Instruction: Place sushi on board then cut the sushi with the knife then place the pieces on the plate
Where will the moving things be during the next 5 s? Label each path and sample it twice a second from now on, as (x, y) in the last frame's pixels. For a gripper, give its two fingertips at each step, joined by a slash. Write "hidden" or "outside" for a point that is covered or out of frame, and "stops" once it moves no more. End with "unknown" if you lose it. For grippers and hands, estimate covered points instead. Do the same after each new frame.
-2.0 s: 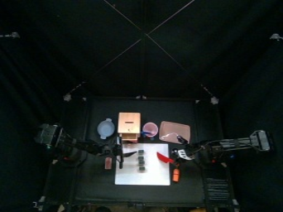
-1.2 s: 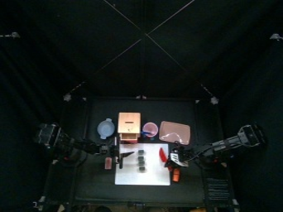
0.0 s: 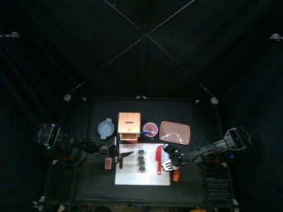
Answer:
dark green sushi piece: (141, 152) (141, 152) (141, 152) (141, 152) (141, 152) (141, 152) hidden hidden hidden hidden (165, 131)
robot's left gripper: (132, 142)/(132, 152) (133, 142)/(133, 152) (130, 135)/(131, 145) (126, 134)/(129, 143) (123, 133)/(126, 142) (123, 132)/(125, 142) (122, 132)/(125, 142) (123, 132)/(125, 142) (124, 134)/(126, 144) stops
robot's right gripper: (163, 170)/(169, 167) (157, 160)/(161, 154) (147, 155)/(148, 148) (140, 154)/(141, 147) (140, 155)/(140, 147) (140, 154)/(140, 148) (146, 153)/(147, 148) (164, 140)/(167, 137) (164, 132)/(169, 130) (160, 131)/(167, 129) (159, 141)/(165, 136)

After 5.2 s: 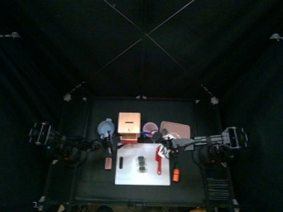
robot's left gripper: (124, 135)/(126, 145) (124, 133)/(127, 143) (122, 131)/(125, 140) (121, 131)/(124, 140) (121, 130)/(124, 139) (121, 130)/(124, 139) (120, 130)/(124, 139) (120, 130)/(124, 139) (120, 128)/(125, 136) stops
robot's right gripper: (158, 152)/(162, 145) (141, 157)/(142, 148) (139, 160)/(140, 151) (138, 160)/(139, 152) (139, 160)/(140, 152) (142, 160)/(143, 151) (144, 157)/(146, 149) (147, 159)/(147, 150) (149, 161)/(145, 152) stops

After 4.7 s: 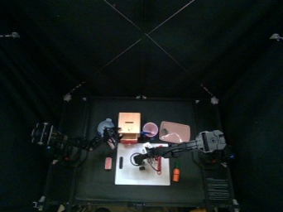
robot's right gripper: (147, 160)/(144, 152) (147, 160)/(143, 152) (146, 159)/(144, 152) (155, 152)/(156, 145) (170, 139)/(173, 133) (170, 134)/(175, 129) (169, 135)/(174, 128) (157, 152)/(159, 144) (144, 164)/(145, 154) (141, 165)/(141, 155) (140, 165)/(140, 155)

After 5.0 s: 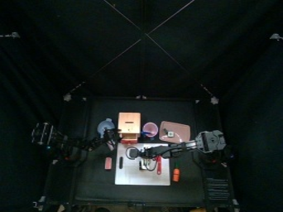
dark green sushi piece: (142, 163) (142, 163) (142, 163) hidden hidden hidden hidden hidden hidden (176, 132) (176, 132)
robot's right gripper: (140, 165)/(140, 155) (140, 166)/(141, 157) (141, 164)/(142, 158) (153, 157)/(155, 151) (173, 137)/(177, 133) (172, 133)/(178, 130) (170, 133)/(176, 129) (150, 162)/(151, 152) (140, 174)/(141, 164) (141, 172)/(141, 164) (144, 168)/(145, 162)

